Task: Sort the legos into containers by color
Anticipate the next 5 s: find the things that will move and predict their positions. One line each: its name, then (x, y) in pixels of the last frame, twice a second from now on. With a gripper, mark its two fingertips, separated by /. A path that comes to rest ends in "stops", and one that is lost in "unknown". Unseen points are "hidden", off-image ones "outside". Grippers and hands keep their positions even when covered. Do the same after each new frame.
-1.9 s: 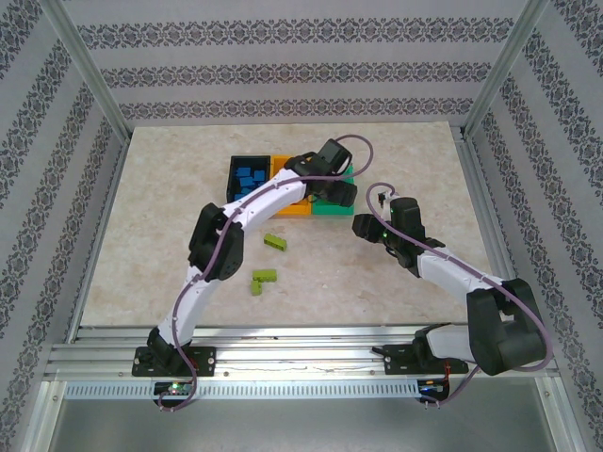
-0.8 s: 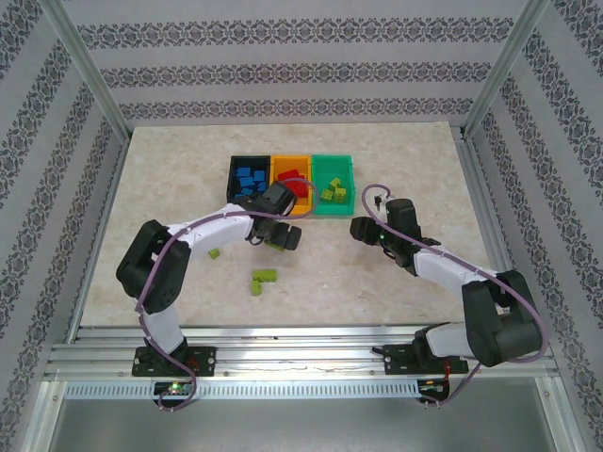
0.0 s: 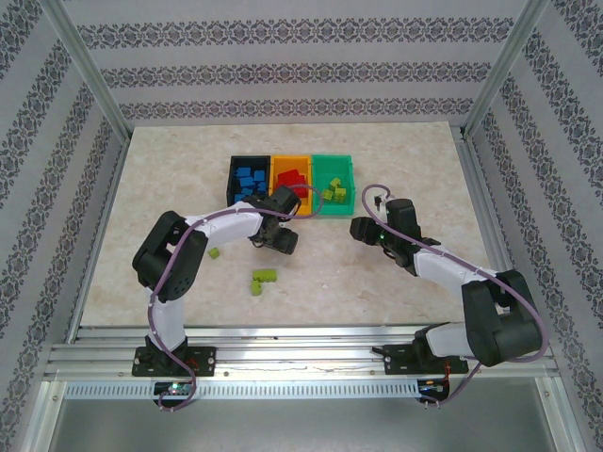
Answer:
robot's left gripper: (266, 239)/(286, 246) (271, 240)/(291, 246) (289, 218)/(308, 223) (310, 178)/(330, 183) (324, 167)/(345, 171) (320, 171)/(344, 175) (291, 201)/(314, 206) (266, 230)/(290, 236) (251, 248)/(277, 255) (245, 255)/(274, 262) (248, 269)/(277, 276)
robot's right gripper: (353, 224)/(366, 226) (352, 224)/(366, 226) (352, 224)/(366, 226) (352, 224)/(366, 226) (352, 224)/(366, 226) (352, 225)/(365, 227) (352, 225)/(365, 227) (352, 225)/(365, 227) (352, 228)/(366, 230) (343, 234)/(357, 235) (342, 233)/(355, 233)

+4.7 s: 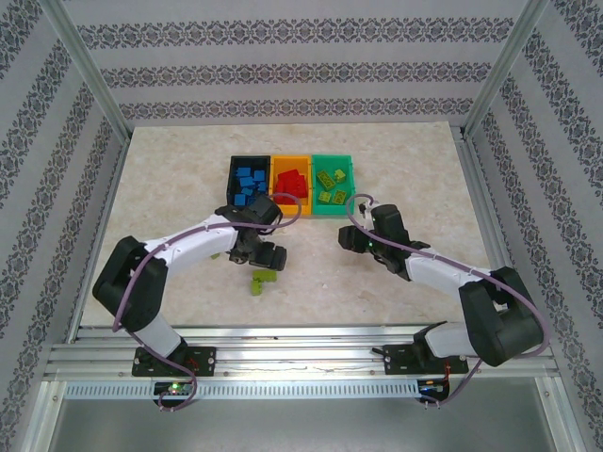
long green lego brick: (265, 275) (265, 275) (265, 275) hidden hidden (331, 185) (328, 178) stops
robot's left gripper: (248, 259)/(277, 265) (249, 271)/(278, 278) (252, 276)/(275, 281) (266, 263)/(288, 267) (300, 214)/(321, 218) (323, 172)/(346, 176) (321, 171)/(344, 172) (286, 215)/(309, 219) (248, 261)/(273, 265) (243, 280)/(267, 282) (250, 288)/(269, 292)
robot's right gripper: (341, 233)/(355, 233) (342, 233)/(355, 233) (341, 232)/(355, 233) (341, 232)/(355, 232) (342, 232)/(355, 232) (348, 228)/(362, 229) (354, 225)/(368, 226) (352, 228)/(366, 229) stops

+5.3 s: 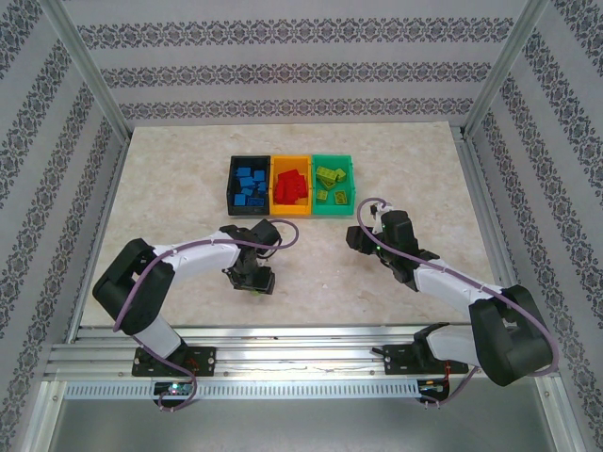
small green lego brick: (255, 287) (258, 283) hidden hidden (332, 189) stops
robot's left gripper: (251, 289)/(266, 291) (261, 285)/(268, 286) (278, 263)/(284, 264) (316, 213)/(323, 213) (325, 174)/(341, 176) (288, 204)/(309, 209) (239, 231)/(261, 233) (205, 247)/(228, 247) (208, 255)/(223, 254) (218, 252)/(225, 251) (230, 241)/(236, 240)

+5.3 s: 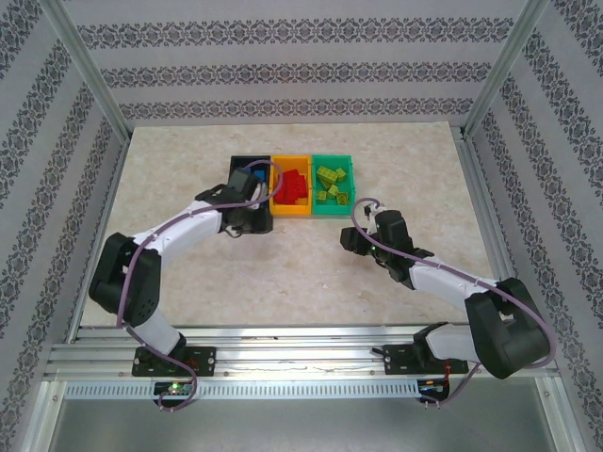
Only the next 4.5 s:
robot's left gripper: (261, 225)/(268, 225) (323, 186)/(329, 186) (349, 157)/(355, 158) (336, 166)/(350, 166) (314, 174)/(339, 175) (237, 203)/(263, 200) (166, 227)/(196, 215) (148, 239)/(178, 225) (169, 223)/(199, 218) (169, 219)/(200, 216)
robot's right gripper: (344, 232)/(358, 233) (351, 225)/(366, 227) (361, 224)/(375, 227) (361, 223)/(376, 226) (360, 223)/(374, 226) (363, 224)/(378, 228) (387, 212)/(408, 222) (407, 196)/(439, 205) (385, 209)/(416, 209) (385, 207)/(416, 206)

